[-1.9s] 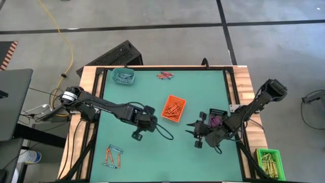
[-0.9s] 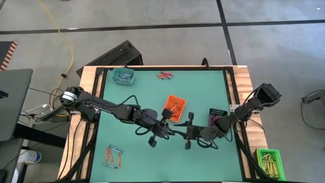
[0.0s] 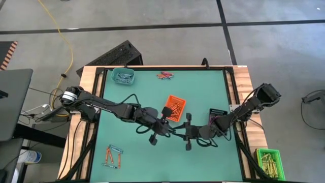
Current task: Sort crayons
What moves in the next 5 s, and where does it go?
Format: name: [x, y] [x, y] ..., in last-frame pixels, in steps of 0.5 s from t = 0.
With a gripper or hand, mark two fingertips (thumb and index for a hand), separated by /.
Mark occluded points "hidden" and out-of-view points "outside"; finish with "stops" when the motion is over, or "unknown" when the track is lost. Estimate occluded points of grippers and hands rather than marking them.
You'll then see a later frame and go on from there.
robot's left gripper: [175, 132]/[175, 132] [176, 132]/[176, 132] [175, 132]/[175, 132] [161, 135]/[160, 136] [157, 131]/[154, 135] [159, 133]/[155, 138] [157, 135]/[156, 137] [157, 132]/[154, 137] [156, 128]/[154, 133] [157, 128]/[157, 130] [157, 128]/[157, 128]
robot's right gripper: [172, 133]/[172, 128] [172, 131]/[172, 126] [173, 129]/[173, 128] [176, 139]/[176, 135] [160, 143]/[161, 136] [162, 140]/[162, 135] [162, 137]/[162, 137] [163, 135]/[163, 134] [162, 133]/[162, 133] stops

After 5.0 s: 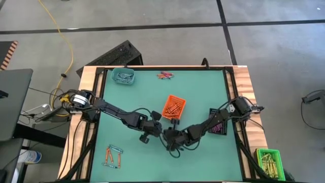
robot's left gripper: [157, 128]/[157, 128] [150, 112]/[150, 112] [137, 83]/[138, 84] [123, 74]/[123, 74] [118, 71]/[119, 76] [121, 72]/[123, 77] [128, 107]/[128, 113] [124, 130]/[123, 137] [120, 146]/[119, 153] [113, 152]/[113, 159] [113, 152]/[113, 159]
robot's right gripper: [164, 133]/[164, 131] [169, 134]/[170, 128] [179, 133]/[180, 128] [182, 133]/[184, 129] [182, 133]/[184, 128] [182, 133]/[184, 129] [181, 136]/[183, 131] [177, 145]/[178, 140] [175, 148]/[176, 143] [174, 150]/[175, 145] [174, 152]/[175, 146]

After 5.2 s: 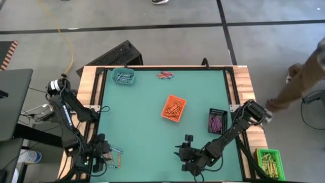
green basket of yellow crayons: [270, 164] [270, 164] [271, 163] [303, 112] hidden hidden hidden hidden hidden hidden hidden
human hand: outside [287, 132]/[279, 130] [272, 151]/[261, 145] [296, 104]/[288, 99] [290, 97]/[284, 94] [284, 89]/[280, 89] [278, 81]/[276, 84] [302, 127]/[298, 124] [316, 155]/[312, 147] outside outside
robot's left gripper: [112, 153]/[111, 160] [108, 157]/[108, 165] [104, 160]/[104, 168] [105, 156]/[107, 163] [105, 152]/[108, 158] [110, 148]/[113, 154] [115, 145]/[116, 153] [118, 142]/[118, 148] [117, 143]/[117, 148] [116, 145]/[115, 151] [115, 149]/[114, 154]

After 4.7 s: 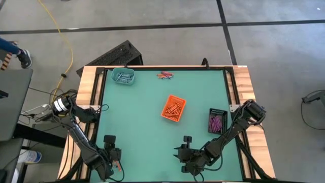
robot's left gripper: [115, 149]/[114, 154] [115, 149]/[114, 154] [115, 149]/[114, 155] [117, 146]/[116, 151] [118, 140]/[117, 144] [120, 143]/[120, 143] [127, 136]/[127, 136] [131, 106]/[131, 106] [127, 84]/[127, 84] [127, 73]/[127, 73] [125, 70]/[126, 74]

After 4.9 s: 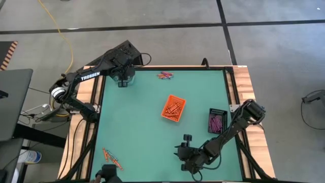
robot's left gripper: [126, 71]/[126, 74] [123, 85]/[124, 90] [117, 125]/[116, 131] [114, 157]/[113, 164] [111, 163]/[110, 171] [111, 164]/[110, 171] [111, 168]/[111, 171] [111, 172]/[111, 172] [120, 171]/[120, 171] [134, 133]/[134, 133] [137, 101]/[137, 101]

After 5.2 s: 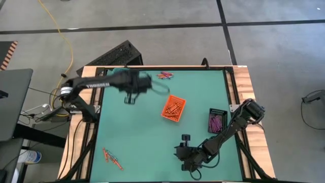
teal crayon: [112, 155] [112, 155] [112, 155] [112, 155] [112, 155] [112, 155] hidden hidden hidden hidden [117, 148]
robot's left gripper: [134, 88]/[134, 88] [130, 74]/[130, 74] [121, 77]/[121, 77] [123, 75]/[123, 78] [115, 88]/[116, 93] [114, 114]/[114, 119] [112, 133]/[111, 138] [114, 151]/[112, 156] [123, 162]/[120, 168] [124, 166]/[122, 170] [125, 170]/[125, 170]

